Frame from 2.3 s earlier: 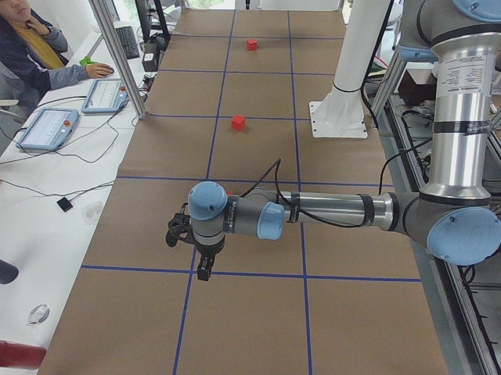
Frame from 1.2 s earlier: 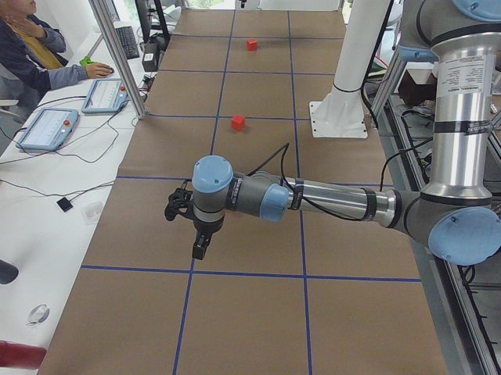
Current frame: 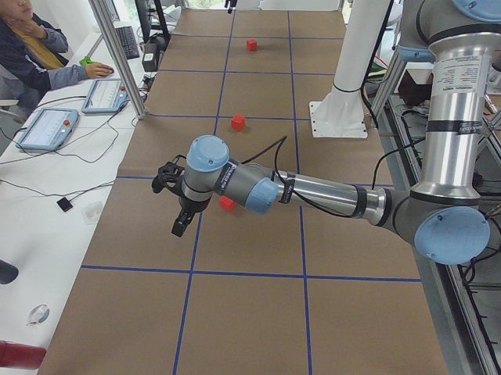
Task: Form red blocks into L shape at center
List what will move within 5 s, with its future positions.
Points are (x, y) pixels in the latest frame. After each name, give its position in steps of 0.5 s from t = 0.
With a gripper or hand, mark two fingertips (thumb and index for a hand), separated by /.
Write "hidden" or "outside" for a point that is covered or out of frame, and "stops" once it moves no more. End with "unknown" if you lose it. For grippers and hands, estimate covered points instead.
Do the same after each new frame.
red cube: (238, 123) (238, 123) (238, 123) (238, 123) (238, 123) (238, 123) (238, 123) (238, 123) (239, 121) (240, 118) (249, 116)
robot's right gripper: (226, 14)/(223, 9) (220, 42)/(219, 37) (224, 71)/(226, 64) (226, 99)/(233, 89) (228, 117)/(237, 106) (230, 121)/(239, 110) (232, 123)/(241, 112) (234, 126)/(240, 116) (235, 125)/(238, 118) (239, 118)/(241, 111) (250, 111)/(251, 103)

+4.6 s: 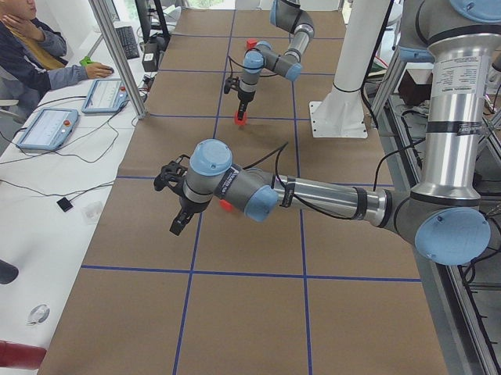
red cube: (240, 118) (250, 116) (260, 114) (257, 116) stops
hand on the left: (10, 20)/(3, 18) (10, 20)/(3, 18) (10, 20)/(3, 18) (10, 20)/(3, 18) (11, 20)/(4, 19) (14, 21)/(7, 21) (17, 23)/(9, 23) (21, 21)/(13, 24) (25, 20)/(16, 26) (28, 20)/(19, 28) (29, 20)/(20, 29)
robot's left gripper: (178, 231)/(194, 208) (178, 232)/(194, 209) (178, 234)/(194, 211) (177, 234)/(194, 211) (177, 234)/(194, 211) (177, 234)/(194, 211) (178, 233)/(194, 211) (183, 221)/(198, 199) (189, 205)/(201, 184) (187, 199)/(199, 178) (187, 198)/(199, 177)
robot's right gripper: (240, 117)/(242, 110) (252, 111)/(253, 104) (258, 116)/(259, 109) (257, 117)/(257, 110) (255, 120)/(255, 113) (254, 121)/(254, 108) (245, 107)/(245, 96) (227, 71)/(227, 61) (224, 44)/(221, 34) (234, 35)/(231, 26) (239, 39)/(235, 31)

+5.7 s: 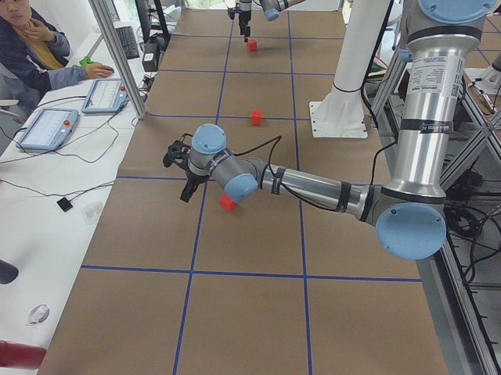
red cube: (251, 45) (251, 45) (251, 45) (252, 45) (246, 49) (236, 53) (230, 62) (237, 87) (241, 97) (245, 107) (246, 112)
robot's right gripper: (244, 42)/(240, 35) (247, 45)/(243, 38) (249, 45)/(245, 38) (250, 46)/(246, 40) (246, 47)/(243, 42) (229, 49)/(226, 45) (225, 66)/(224, 61) (233, 90)/(234, 85) (241, 107)/(242, 100) (241, 111)/(242, 104) (240, 115)/(241, 108)

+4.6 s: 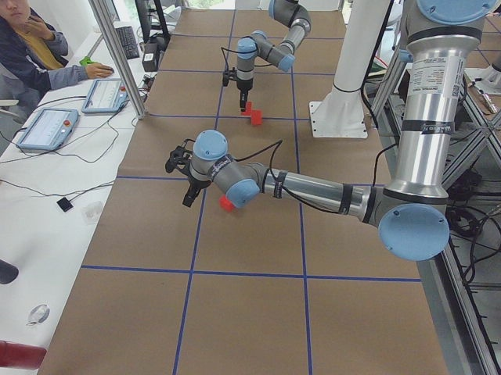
hand on the left: (29, 19)/(16, 27) (31, 22)/(23, 28) (33, 24)/(28, 28) (33, 24)/(29, 28) (34, 24)/(30, 27) (34, 24)/(30, 27) (34, 24)/(30, 27) (34, 24)/(30, 27) (34, 24)/(30, 27) (34, 24)/(31, 25) (34, 24)/(34, 21)
robot's left gripper: (189, 203)/(201, 182) (190, 204)/(202, 184) (190, 204)/(203, 184) (190, 204)/(203, 184) (190, 205)/(202, 184) (190, 205)/(202, 184) (190, 205)/(202, 184) (190, 204)/(202, 184) (191, 201)/(203, 181) (201, 194)/(212, 175) (213, 200)/(224, 184)
robot's right gripper: (241, 111)/(242, 105) (240, 115)/(241, 109) (242, 117)/(243, 110) (242, 119)/(243, 112) (242, 119)/(243, 112) (243, 119)/(243, 112) (244, 120)/(245, 112) (243, 120)/(244, 108) (228, 105)/(230, 94) (214, 71)/(214, 61) (214, 47)/(212, 37)

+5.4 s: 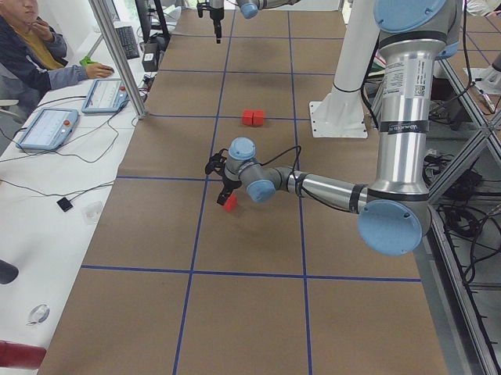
red cube: (229, 202) (229, 202) (227, 191) (224, 179) (222, 167) (224, 160) (225, 154) (230, 144) (236, 133) (241, 126) (246, 120)
robot's left gripper: (222, 203)/(233, 187) (223, 207)/(234, 192) (223, 208)/(233, 194) (225, 202)/(232, 193) (217, 168)/(225, 160) (211, 152)/(221, 145) (215, 152)/(225, 148) (224, 146)/(235, 145) (236, 124)/(247, 121) (241, 116)/(251, 116) (237, 115)/(248, 116)

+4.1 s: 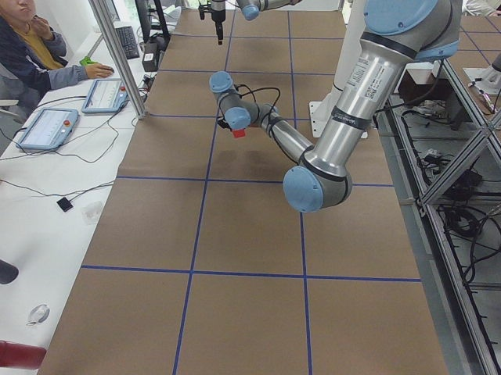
red cube: (238, 130) (242, 124) (246, 119) (241, 119) (246, 121) stops
hand on the left: (33, 22)/(34, 16) (33, 22)/(34, 16) (33, 23)/(33, 18) (30, 23)/(22, 23) (32, 21)/(24, 19) (32, 22)/(25, 20) (32, 23)/(25, 22) stops

